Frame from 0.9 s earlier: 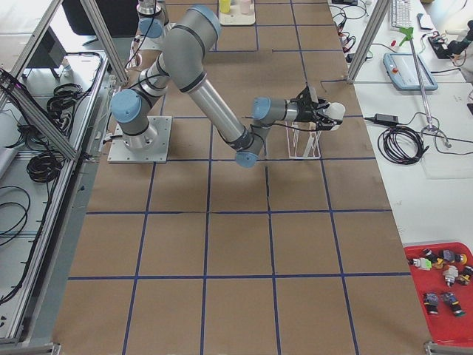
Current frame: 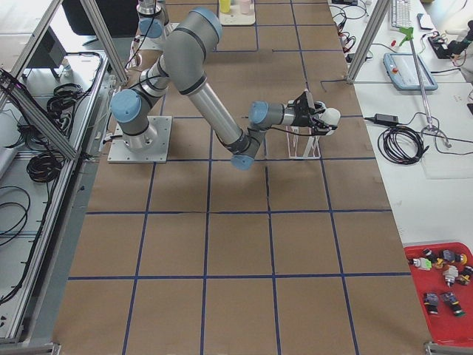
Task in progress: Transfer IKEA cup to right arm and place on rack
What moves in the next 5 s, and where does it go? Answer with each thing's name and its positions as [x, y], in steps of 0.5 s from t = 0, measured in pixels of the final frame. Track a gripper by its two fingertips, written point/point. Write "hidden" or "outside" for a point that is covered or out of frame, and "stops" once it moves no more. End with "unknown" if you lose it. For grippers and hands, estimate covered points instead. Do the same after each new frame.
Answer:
white cup: [330, 121] [327, 126] [324, 130] [322, 134] stops
robot's right gripper: [333, 114]/[337, 128] [332, 111]/[337, 128] [335, 104]/[340, 123] [336, 86]/[341, 106] [324, 78]/[326, 97] [306, 68]/[307, 87] [280, 61]/[280, 80] [264, 51]/[264, 69] [257, 47]/[259, 62] [248, 45]/[250, 59] [238, 49]/[240, 63]

